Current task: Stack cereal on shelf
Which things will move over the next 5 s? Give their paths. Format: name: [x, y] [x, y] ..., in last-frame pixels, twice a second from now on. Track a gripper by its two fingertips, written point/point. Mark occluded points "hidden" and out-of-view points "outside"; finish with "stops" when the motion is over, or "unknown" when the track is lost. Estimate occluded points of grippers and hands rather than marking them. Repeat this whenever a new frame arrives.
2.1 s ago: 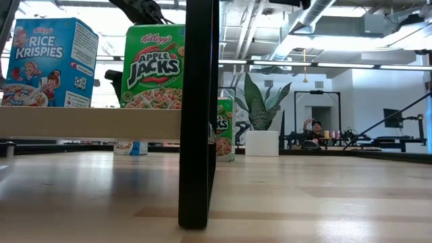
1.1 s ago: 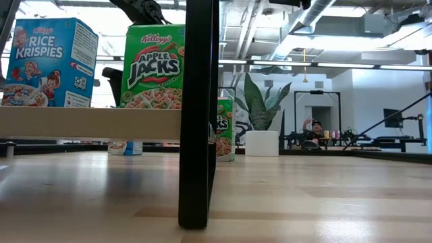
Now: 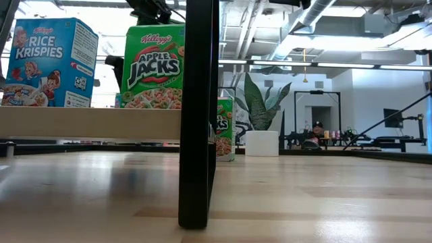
blue Rice Krispies box: [132, 115] hidden [157, 20] hidden hidden hidden [0, 15] [9, 36] [7, 35] [0, 49] [1, 47]
robot's left gripper: [132, 95]/[147, 100] [140, 60]/[158, 61] [153, 21]/[172, 9] outside outside outside outside outside/[33, 0] outside/[32, 1] outside/[20, 17] outside/[31, 25]

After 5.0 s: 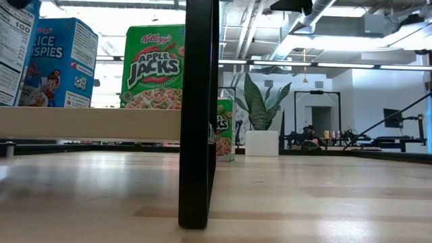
blue Rice Krispies box: [1, 47] [12, 49] [6, 50] [3, 50] [6, 50] stops
robot's left gripper: outside/[31, 25] [9, 24]/[45, 26] [9, 25]/[51, 27] [5, 24]/[48, 26] [30, 20]/[71, 17] outside outside outside outside outside outside

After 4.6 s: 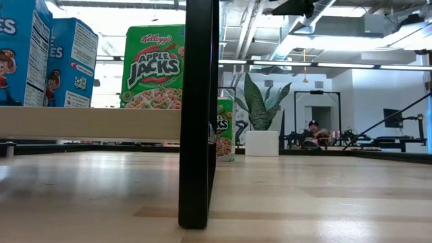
blue Rice Krispies box: [6, 49] [9, 49] [18, 50] [28, 50] stops
robot's left gripper: outside outside outside outside outside [163, 17]/[176, 11] [184, 62]/[202, 60] [196, 84]/[195, 83] [205, 90]/[194, 91] [207, 98]/[195, 100] [207, 98]/[195, 99]
robot's right gripper: [268, 1]/[273, 15] [268, 2]/[273, 15] [268, 2]/[273, 15] [268, 2]/[273, 15] [269, 3]/[272, 14] [269, 4]/[273, 16] [270, 6]/[274, 17] [270, 9]/[275, 19] [271, 9]/[276, 20] [271, 12]/[277, 22] [272, 13]/[277, 23]

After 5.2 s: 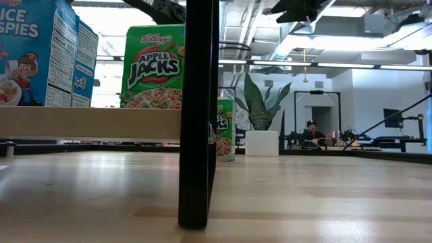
blue Rice Krispies box: hidden hidden hidden hidden hidden hidden [190, 28] hidden hidden hidden [0, 27]
robot's left gripper: [206, 103]/[194, 103] [203, 108]/[192, 110] [200, 109]/[192, 110] [198, 109]/[192, 110] [195, 102]/[190, 102] [196, 63]/[194, 62] [187, 3]/outside outside outside outside outside

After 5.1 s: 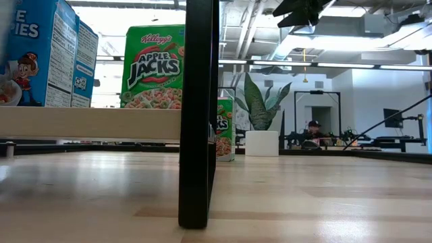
blue Rice Krispies box: [0, 27] [0, 30] hidden hidden [0, 37] stops
robot's left gripper: outside outside outside outside outside outside outside [179, 29]/[176, 21] [178, 40]/[194, 33] [184, 63]/[205, 57] [198, 69]/[191, 63]
robot's right gripper: [273, 16]/[279, 27] [273, 16]/[279, 27] [273, 16]/[279, 27] [273, 16]/[279, 27] [273, 16]/[279, 27] [273, 16]/[279, 27] [273, 16]/[279, 27] [274, 19]/[280, 30] [276, 21]/[281, 32] stops

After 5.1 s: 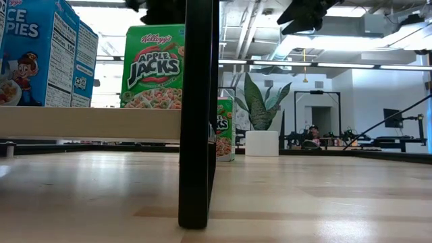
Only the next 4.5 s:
green Apple Jacks box: hidden hidden hidden hidden hidden hidden hidden [178, 1] hidden [137, 0]
robot's left gripper: [197, 68]/[182, 65] [215, 74]/[190, 80] [213, 77]/[185, 84] [211, 94]/[184, 100] [213, 101]/[189, 106] [208, 101]/[193, 104] [198, 69]/[185, 69] [182, 16]/[174, 10] outside outside

